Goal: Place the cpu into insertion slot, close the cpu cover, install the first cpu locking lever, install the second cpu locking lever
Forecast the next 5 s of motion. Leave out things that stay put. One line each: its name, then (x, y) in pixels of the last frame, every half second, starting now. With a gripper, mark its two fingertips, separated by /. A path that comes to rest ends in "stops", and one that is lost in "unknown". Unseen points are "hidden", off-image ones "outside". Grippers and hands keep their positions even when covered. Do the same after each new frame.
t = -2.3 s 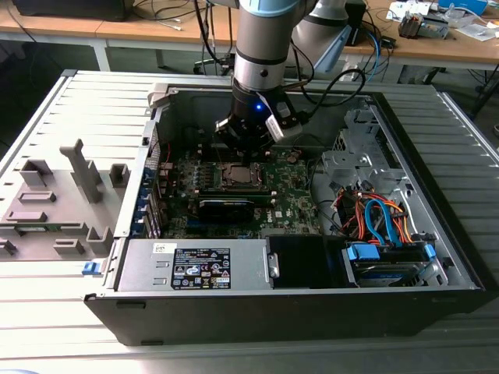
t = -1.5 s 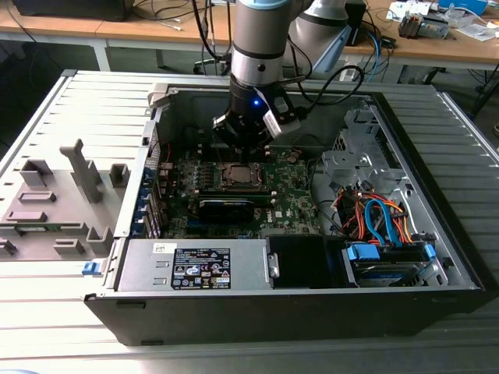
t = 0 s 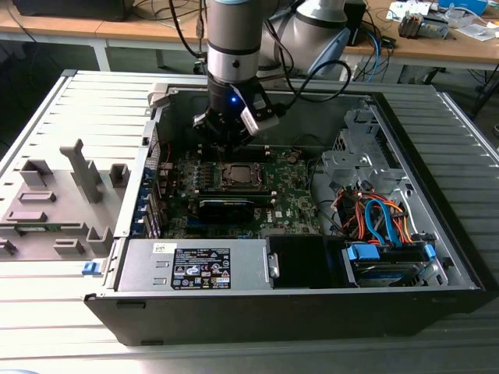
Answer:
gripper: (229, 160)/(228, 160) (224, 159)/(224, 159) (220, 158)/(220, 158) (215, 158)/(215, 158) (211, 157)/(210, 157) (209, 154)/(208, 154) (208, 150)/(207, 151) (207, 148)/(206, 148) (207, 144)/(207, 144) (211, 144)/(210, 144) (217, 144)/(217, 144)

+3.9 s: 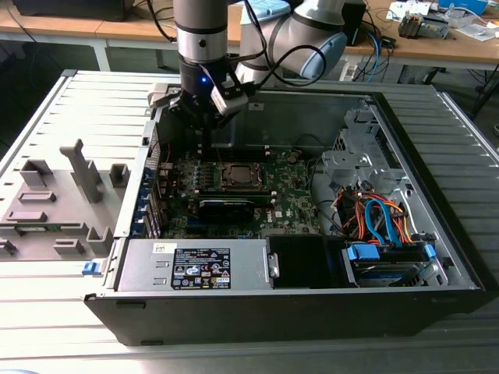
metal CPU locking lever: (219, 156) (221, 155) (222, 154) (223, 153) (235, 155) stops
gripper: (207, 144)/(206, 144) (210, 144)/(209, 144) (216, 144)/(215, 144) (220, 145)/(219, 145) (220, 146)/(220, 146) (221, 149)/(221, 149) (223, 151)/(223, 151) (225, 154)/(224, 154) (226, 156)/(225, 156) (226, 158)/(226, 158) (226, 160)/(226, 160)

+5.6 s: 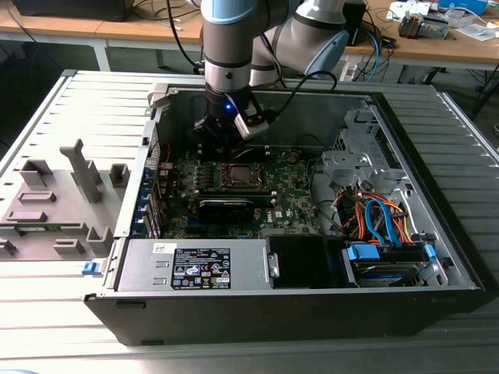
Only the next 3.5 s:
gripper: (226, 161)/(226, 161) (229, 162)/(229, 162) (232, 163)/(231, 163) (234, 163)/(234, 163) (237, 164)/(237, 164) (241, 164)/(240, 164) (244, 164)/(243, 164) (247, 164)/(246, 165)

